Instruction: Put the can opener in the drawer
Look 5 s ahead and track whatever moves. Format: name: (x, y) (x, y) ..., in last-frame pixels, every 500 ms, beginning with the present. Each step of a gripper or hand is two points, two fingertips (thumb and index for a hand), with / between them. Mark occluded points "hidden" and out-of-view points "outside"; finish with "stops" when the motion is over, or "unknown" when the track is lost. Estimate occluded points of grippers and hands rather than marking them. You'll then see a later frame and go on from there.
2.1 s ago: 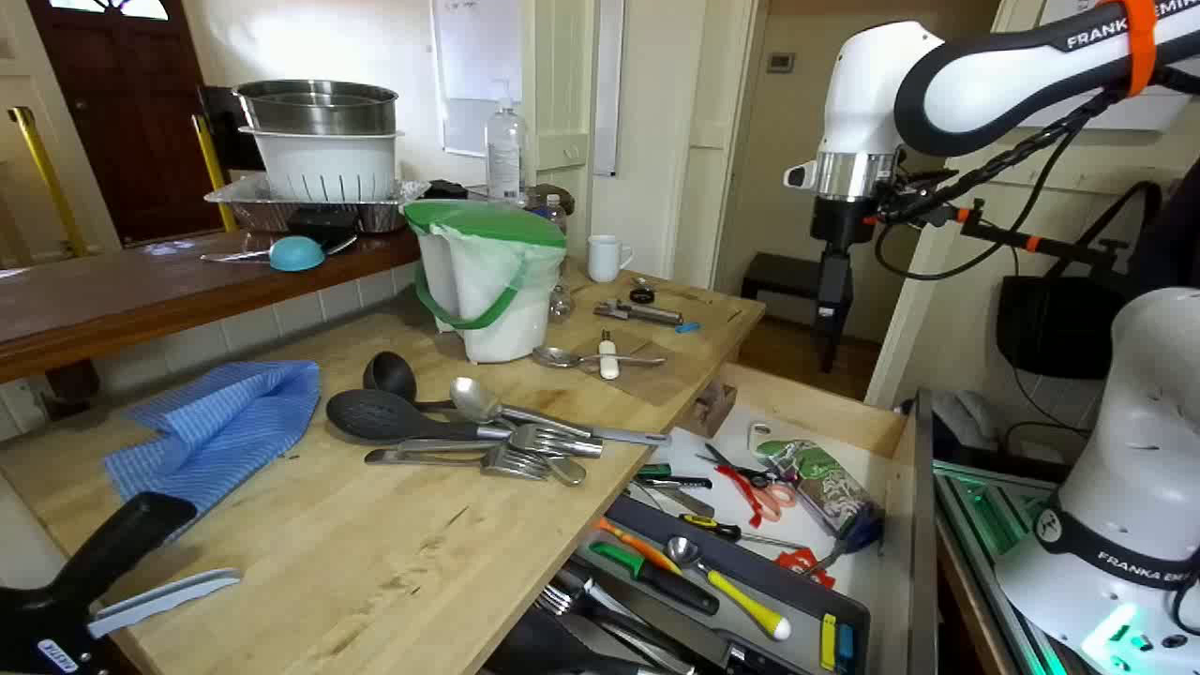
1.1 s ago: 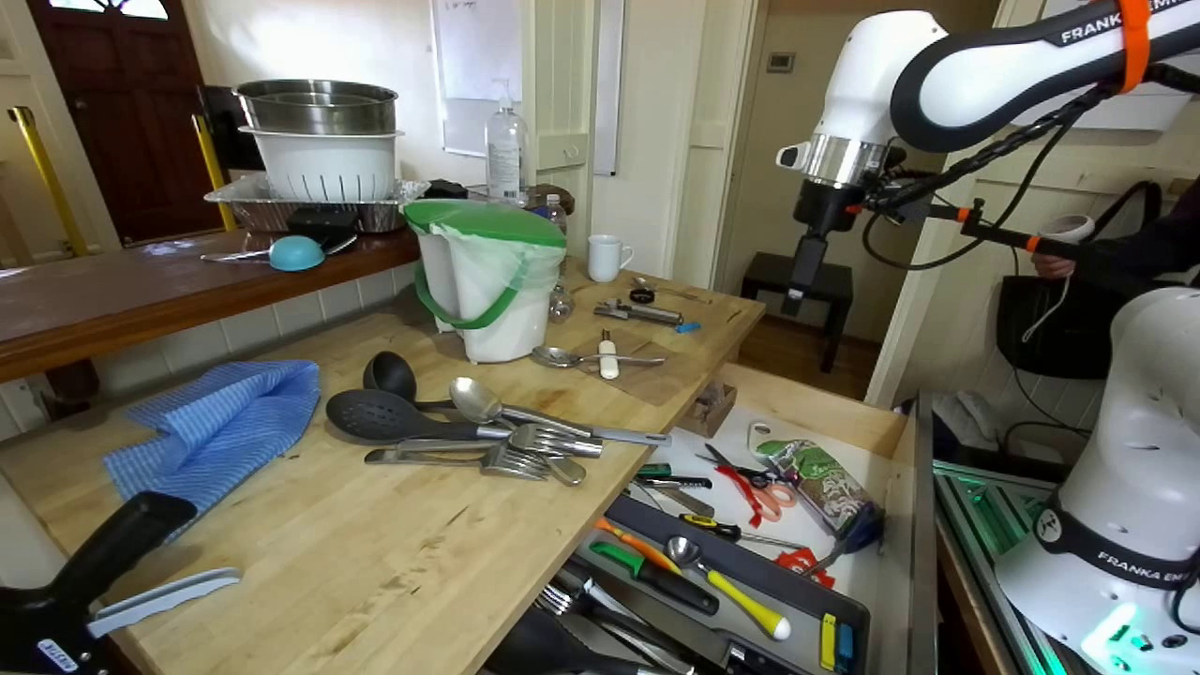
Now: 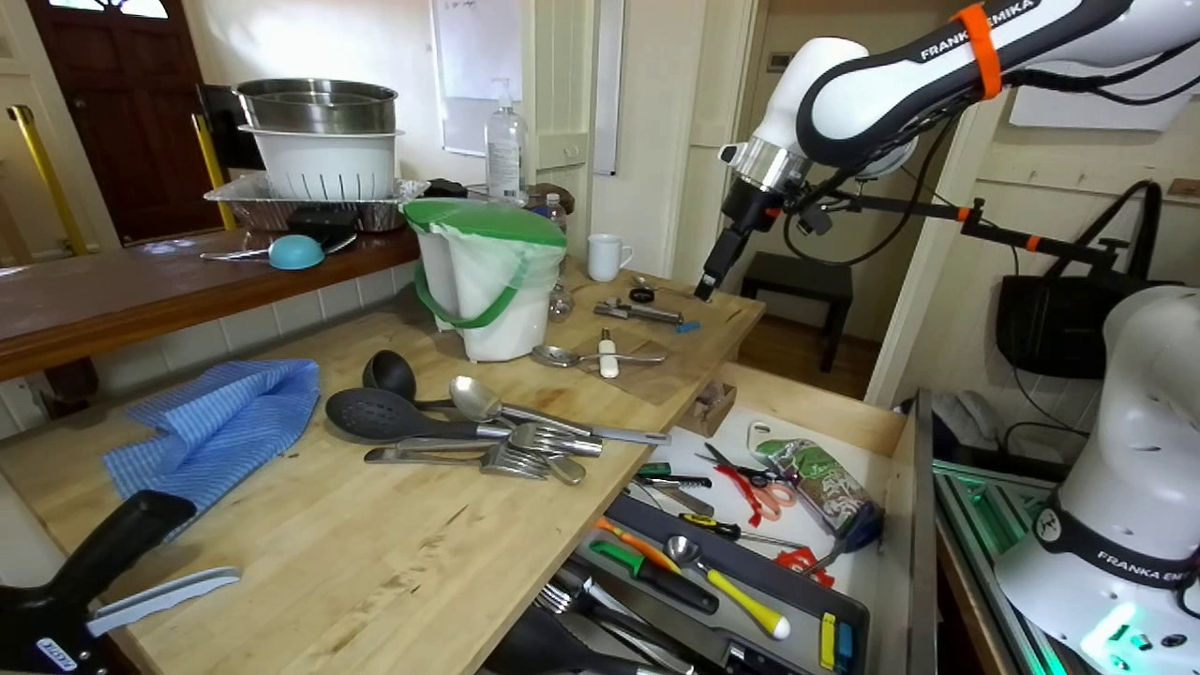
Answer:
human hand: outside outside (1094, 308)/(1076, 323) (1102, 302)/(1087, 315) outside outside outside outside outside (1122, 300)/(1111, 311) (1110, 294)/(1093, 308)
gripper: (713, 287)/(702, 300) (700, 273)/(686, 281) (651, 276)/(633, 293) (644, 265)/(628, 290) (669, 256)/(652, 284) (695, 274)/(671, 302) (701, 293)/(673, 317) (683, 308)/(652, 324) (673, 307)/(644, 323) (665, 298)/(641, 316) (669, 298)/(648, 318)

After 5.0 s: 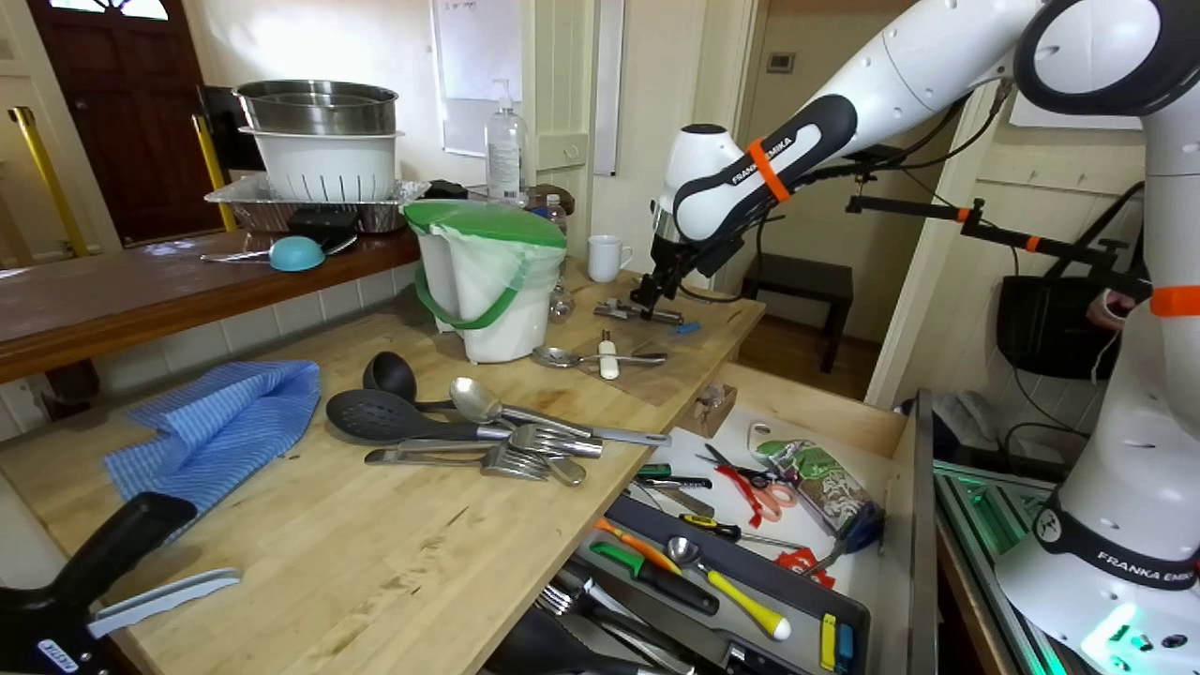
silver metal can opener: (639, 311) (637, 305) (635, 299) (635, 272) (676, 233) (728, 233) (765, 255) (765, 256) (767, 272) (836, 336) (906, 400)
human hand: (1110, 294)/(1093, 308) outside outside outside outside outside outside (1076, 179)/(1042, 183) (1127, 193)/(1097, 202) outside outside
gripper: (669, 298)/(648, 318) (668, 304)/(655, 319) (661, 308)/(656, 313) (658, 273)/(653, 277) (698, 227)/(692, 230) (768, 225)/(761, 227) (801, 247)/(797, 248) (801, 248)/(797, 249) (806, 261)/(805, 263) (895, 305)/(904, 307) (954, 376)/(964, 384)

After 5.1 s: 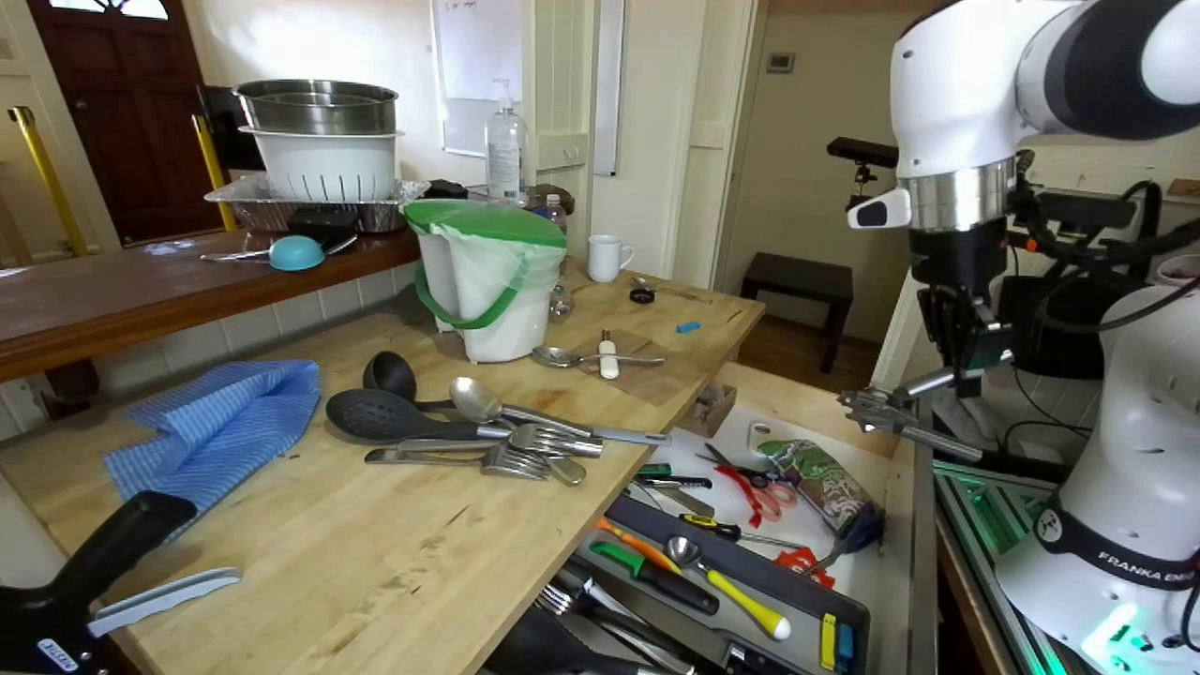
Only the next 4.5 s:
silver metal can opener: (915, 409) (882, 440) (849, 471) (823, 491) (813, 505) (808, 524) (791, 529) (758, 540) (725, 551) (707, 557)
gripper: (954, 386)/(964, 395) (911, 425)/(915, 436) (877, 467)/(879, 478) (866, 474)/(867, 486) (849, 493)/(844, 504) (845, 516)/(838, 528) (824, 535)/(816, 545) (774, 551)/(764, 560) (730, 560)/(720, 569) (734, 548)/(717, 565)

